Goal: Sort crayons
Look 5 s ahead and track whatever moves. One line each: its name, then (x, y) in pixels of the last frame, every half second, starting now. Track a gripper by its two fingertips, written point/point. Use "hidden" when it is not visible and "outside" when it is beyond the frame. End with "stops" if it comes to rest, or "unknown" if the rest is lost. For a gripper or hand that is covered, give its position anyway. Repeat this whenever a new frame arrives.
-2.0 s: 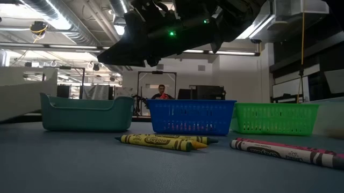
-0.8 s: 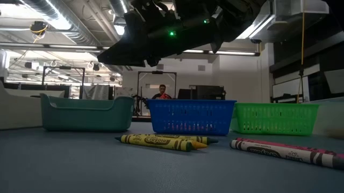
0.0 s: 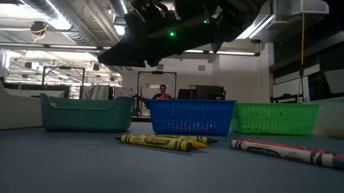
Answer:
red crayon: hidden hidden hidden hidden hidden hidden (141, 22) (191, 22) (198, 59) hidden hidden
robot's left gripper: outside outside outside outside outside (8, 53)/(8, 53) (146, 25)/(147, 24) (191, 28)/(191, 27) (194, 69)/(195, 69) (193, 74)/(197, 73) (203, 60)/(206, 55)
robot's right gripper: (100, 56)/(105, 58) (101, 59)/(106, 61) (101, 61)/(107, 63) (100, 55)/(105, 57) (117, 35)/(120, 37) (155, 19)/(154, 22) outside outside (284, 12)/(274, 29) (261, 23)/(255, 38) (256, 25)/(251, 38)

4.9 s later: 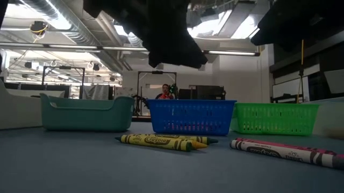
green crayon: (180, 139) (180, 139) (180, 139) (183, 137) (196, 124) (209, 111) (224, 84) (240, 57) hidden hidden hidden
robot's left gripper: (201, 66)/(205, 61) (203, 58)/(205, 50) (195, 126)/(196, 126) (189, 140)/(190, 141) (192, 139)/(192, 139) (223, 107)/(223, 107) (261, 37)/(261, 36) (251, 48)/(252, 47) (259, 61)/(259, 61) (257, 71)/(261, 69) (255, 73)/(262, 70)
robot's right gripper: (256, 25)/(251, 38) (256, 25)/(250, 38) (255, 26)/(250, 39) (254, 27)/(249, 39) (256, 18)/(251, 31) outside/(270, 9) outside outside outside stops

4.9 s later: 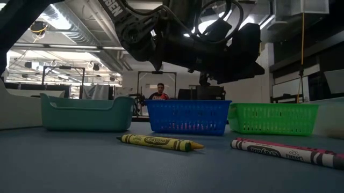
robot's left gripper: (256, 73)/(262, 70) (242, 68)/(248, 65) (213, 99)/(219, 97) (197, 103)/(203, 101) (181, 117)/(186, 117) (177, 122)/(182, 121) (171, 125)/(176, 125) (173, 125)/(175, 125) (174, 124)/(174, 124) (184, 95)/(184, 95) (191, 80)/(191, 80)

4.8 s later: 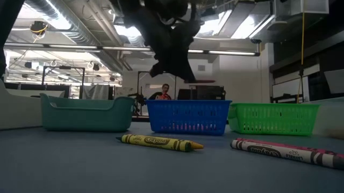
green crayon: (155, 142) (155, 142) (155, 142) (155, 142) (155, 142) (156, 142) (157, 141) (152, 140) (200, 112) (246, 60) (249, 53)
yellow crayon: (167, 142) (167, 142) (167, 142) (167, 142) (168, 142) (175, 140) (189, 135) (194, 134) stops
robot's left gripper: (192, 81)/(192, 81) (189, 80)/(189, 79) (187, 77)/(190, 74) (179, 63)/(180, 56) (164, 100)/(161, 98) (160, 135)/(157, 138) (160, 137)/(158, 141) (159, 146)/(158, 148) (199, 118)/(199, 118) (265, 41)/(265, 40) (249, 51)/(249, 51)
robot's right gripper: outside outside/(244, 1) (228, 22)/(228, 25) (219, 53)/(220, 53) (213, 58)/(213, 58) (210, 54)/(211, 55) (210, 54)/(211, 55) (210, 54)/(210, 55) (227, 11)/(223, 20) outside outside

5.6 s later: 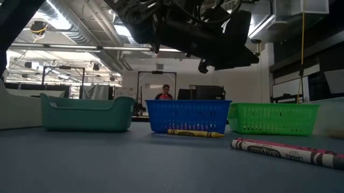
yellow crayon: (195, 133) (195, 133) (195, 133) (195, 133) (195, 133) (195, 133) (194, 133) (193, 133) (180, 126) (154, 97) hidden
robot's left gripper: (252, 62)/(257, 59) (225, 36)/(229, 31) outside outside outside outside outside outside outside outside outside
robot's right gripper: outside outside outside (222, 90)/(223, 93) (205, 126)/(208, 124) (209, 131)/(212, 129) (210, 139)/(212, 137) (211, 138)/(212, 137) (205, 129)/(205, 129) (157, 52)/(157, 54) outside

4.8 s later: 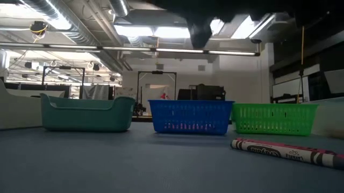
robot's left gripper: outside outside outside outside outside outside outside (15, 28)/(15, 28) (4, 29)/outside (1, 40)/outside outside
robot's right gripper: outside outside outside outside outside outside (146, 13)/(147, 30) (157, 44)/(156, 56) stops

